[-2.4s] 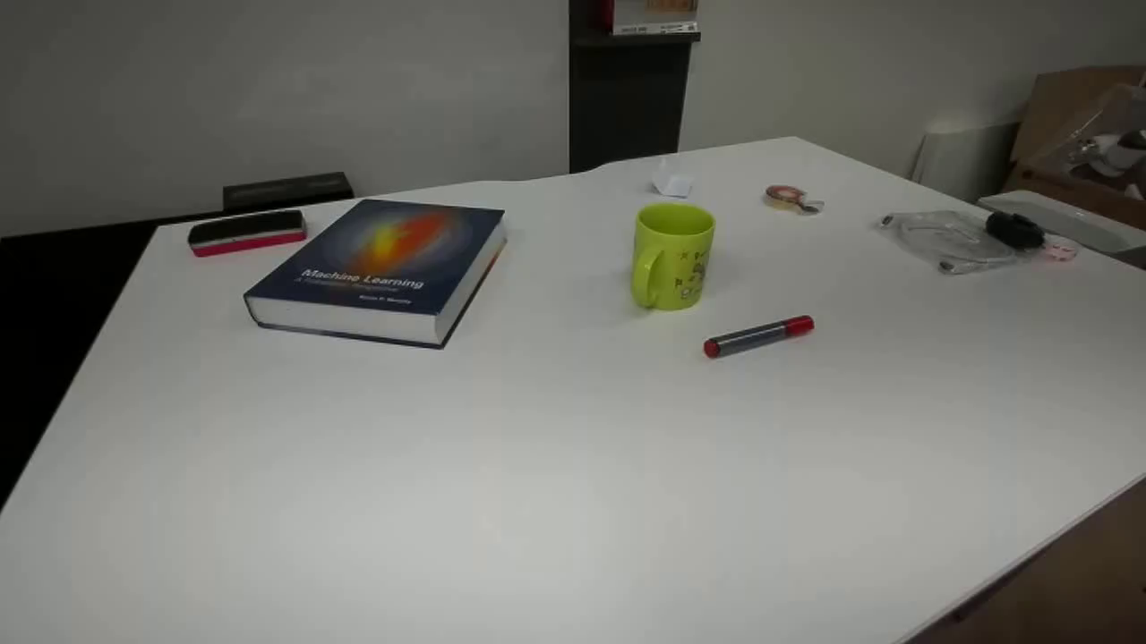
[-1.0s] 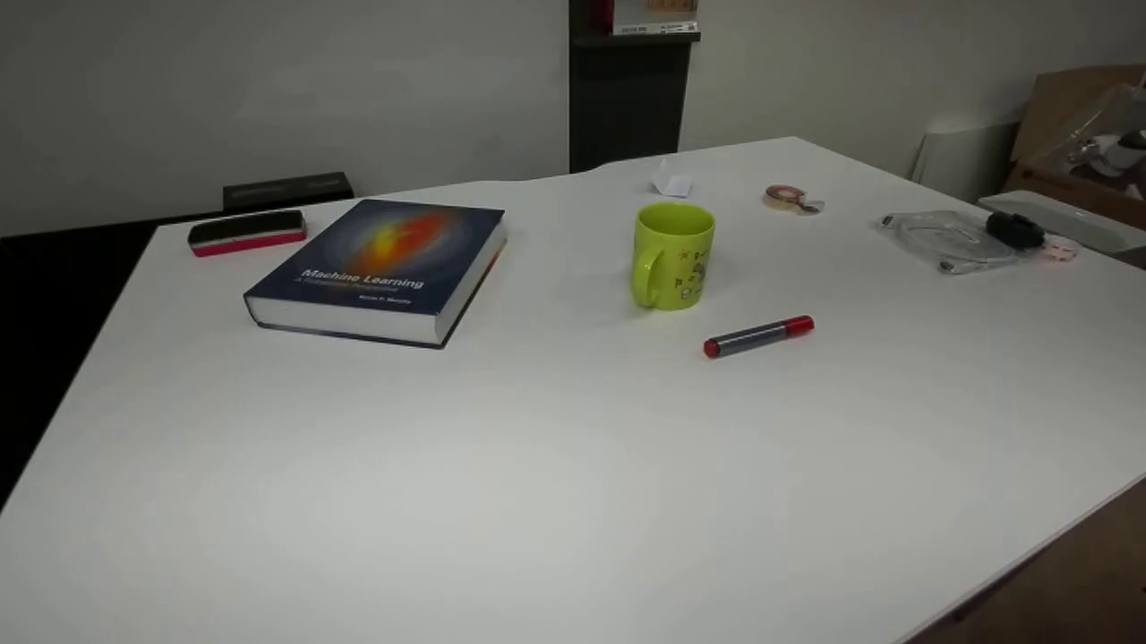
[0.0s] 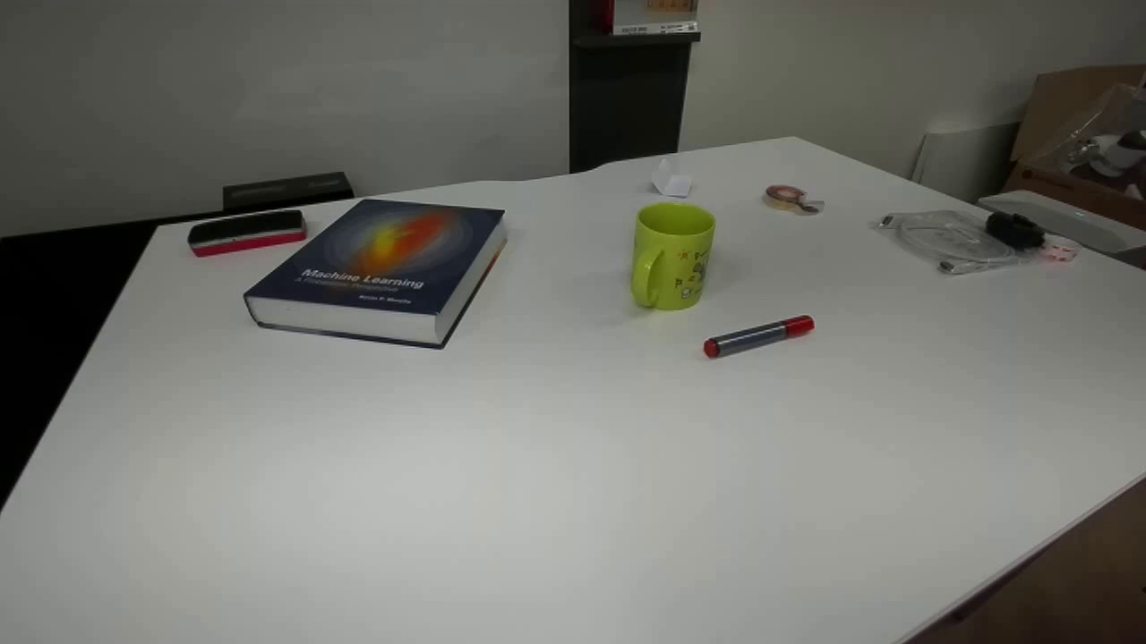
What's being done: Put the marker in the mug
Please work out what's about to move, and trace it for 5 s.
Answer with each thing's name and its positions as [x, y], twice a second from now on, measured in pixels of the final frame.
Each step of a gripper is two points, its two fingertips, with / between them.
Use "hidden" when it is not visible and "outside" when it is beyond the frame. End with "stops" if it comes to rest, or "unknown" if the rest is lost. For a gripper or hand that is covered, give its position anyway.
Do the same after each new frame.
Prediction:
grey marker with red cap: [759, 336] [759, 336] [759, 336] [759, 336] [759, 336] [759, 336] [759, 336] [759, 336] [759, 336] [760, 328] [761, 311]
black robot gripper: outside [777, 75]/[791, 100] [779, 91]/[807, 121] [782, 134]/[825, 178] [801, 192]/[855, 248] [793, 199]/[845, 259] [793, 251]/[845, 315] [793, 265]/[845, 328] [783, 286]/[830, 348] [776, 296]/[815, 351] [776, 291]/[803, 329]

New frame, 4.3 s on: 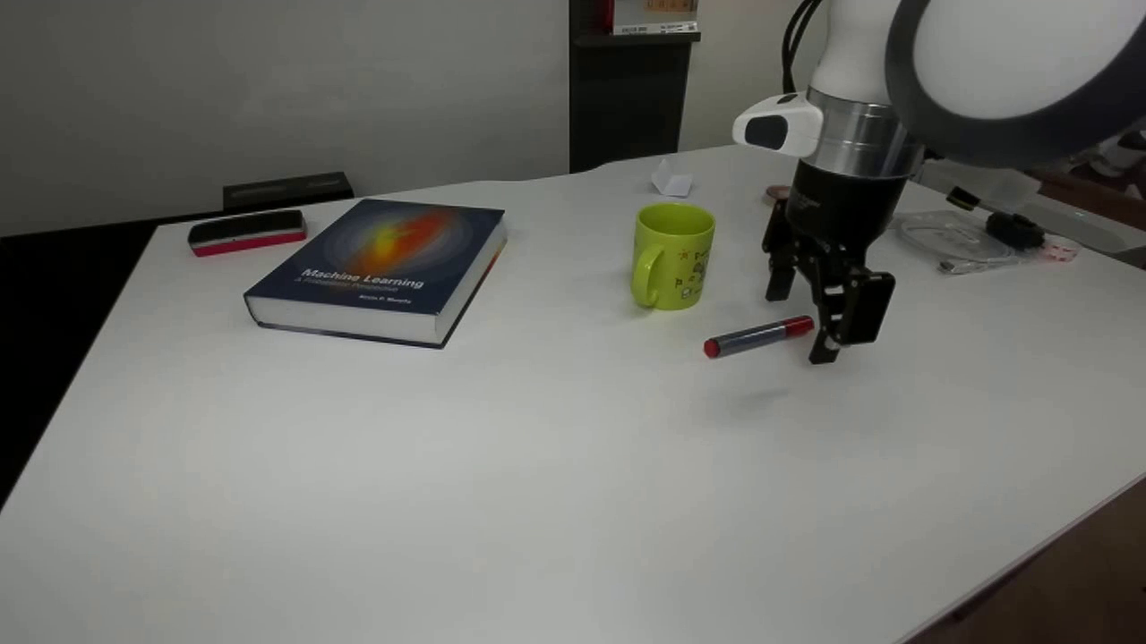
grey marker with red cap: [759, 336] [760, 319] [762, 302] [768, 277] [849, 142] [865, 99] [883, 118] [864, 142] [799, 159] [747, 178] [714, 206]
black robot gripper: [775, 299]/[820, 361] [776, 293]/[808, 339] [777, 288]/[797, 317] [783, 274]/[792, 288] [863, 141]/[872, 151] [878, 99]/[885, 108] [893, 117]/[901, 126] [871, 140]/[879, 149] [806, 157]/[813, 166] [753, 176]/[759, 185] [725, 180]/[734, 195]

